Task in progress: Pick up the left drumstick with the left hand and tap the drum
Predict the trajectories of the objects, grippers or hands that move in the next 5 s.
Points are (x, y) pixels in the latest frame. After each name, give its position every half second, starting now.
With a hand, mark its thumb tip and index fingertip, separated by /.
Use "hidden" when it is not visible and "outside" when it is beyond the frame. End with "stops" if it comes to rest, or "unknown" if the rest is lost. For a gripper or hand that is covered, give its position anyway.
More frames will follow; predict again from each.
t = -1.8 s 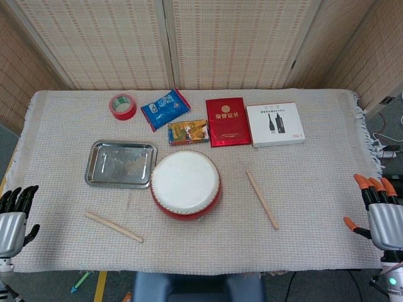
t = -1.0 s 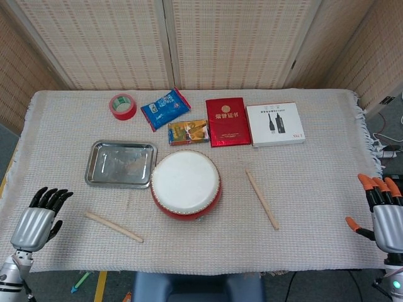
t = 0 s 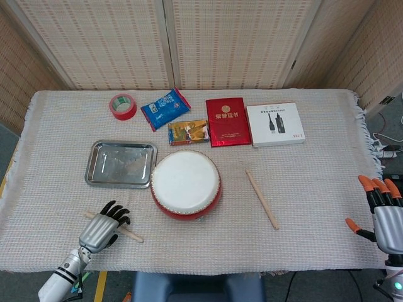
wooden drumstick: (114, 226) (114, 226) (114, 226) (115, 226) (119, 224) (122, 221) (117, 215) (110, 213) (109, 215) (113, 218) (116, 220)
left robot hand: (117, 236)/(129, 223) (122, 237)/(131, 228) (123, 235)/(130, 229) (123, 234)/(130, 231) (122, 230)/(126, 224) (120, 224)/(125, 216) (112, 214)/(129, 209) (111, 213)/(127, 210) (112, 213)/(125, 213) (121, 219)/(130, 223) (128, 226)/(134, 226)

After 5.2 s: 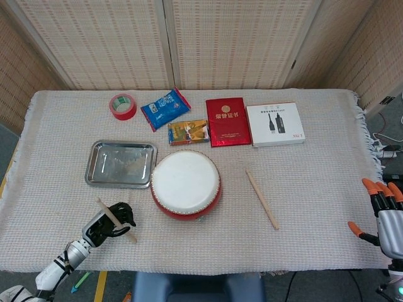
wooden drumstick: (117, 220) (118, 224) (117, 232) (123, 240) (127, 236) (127, 226) (121, 201) (142, 182) (152, 174) (154, 174) (155, 169)
left robot hand: (129, 228)/(135, 225) (133, 234)/(131, 230) (139, 242)/(130, 240) (146, 250)/(132, 249) (146, 246)/(131, 247) (140, 233)/(128, 239) (128, 205)/(119, 208) (136, 182)/(130, 184) (141, 170)/(136, 174) (143, 170)/(137, 174) (142, 166)/(136, 171)
right robot hand: (349, 223)/(363, 179) (348, 223)/(363, 179) (349, 223)/(364, 180) (349, 223)/(363, 179) (349, 222)/(364, 179) (349, 221)/(364, 179) (350, 218)/(365, 175) (350, 215)/(365, 172) stops

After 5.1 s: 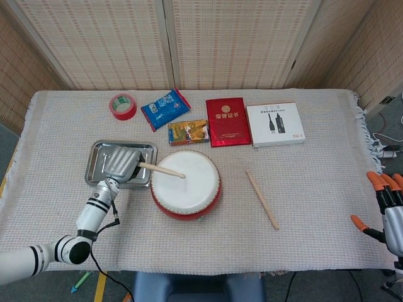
wooden drumstick: (156, 168) (153, 163) (153, 171) (155, 167) (157, 168) (158, 169) (155, 165) (151, 161) (129, 147) (129, 152) (132, 157)
left robot hand: (142, 165)/(135, 171) (141, 160)/(134, 168) (142, 166)/(136, 171) (143, 164)/(136, 170) (146, 164)/(139, 172) (146, 166)/(139, 173) (143, 163)/(136, 171) (138, 160)/(132, 168) (119, 147)/(114, 153) (121, 152)/(116, 157) (126, 156)/(123, 156)

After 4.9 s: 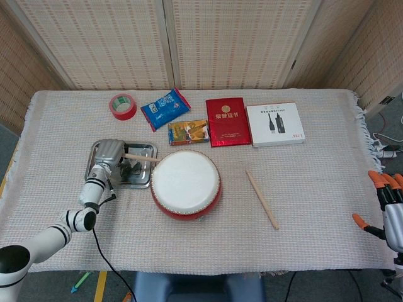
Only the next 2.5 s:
wooden drumstick: (132, 157) (133, 159) (141, 157) (139, 149) (136, 165) (135, 165)
left robot hand: (127, 155)/(121, 159) (125, 164)/(133, 137) (124, 167)/(133, 138) (119, 163)/(123, 130) (89, 166)/(88, 130) (52, 188)/(47, 153)

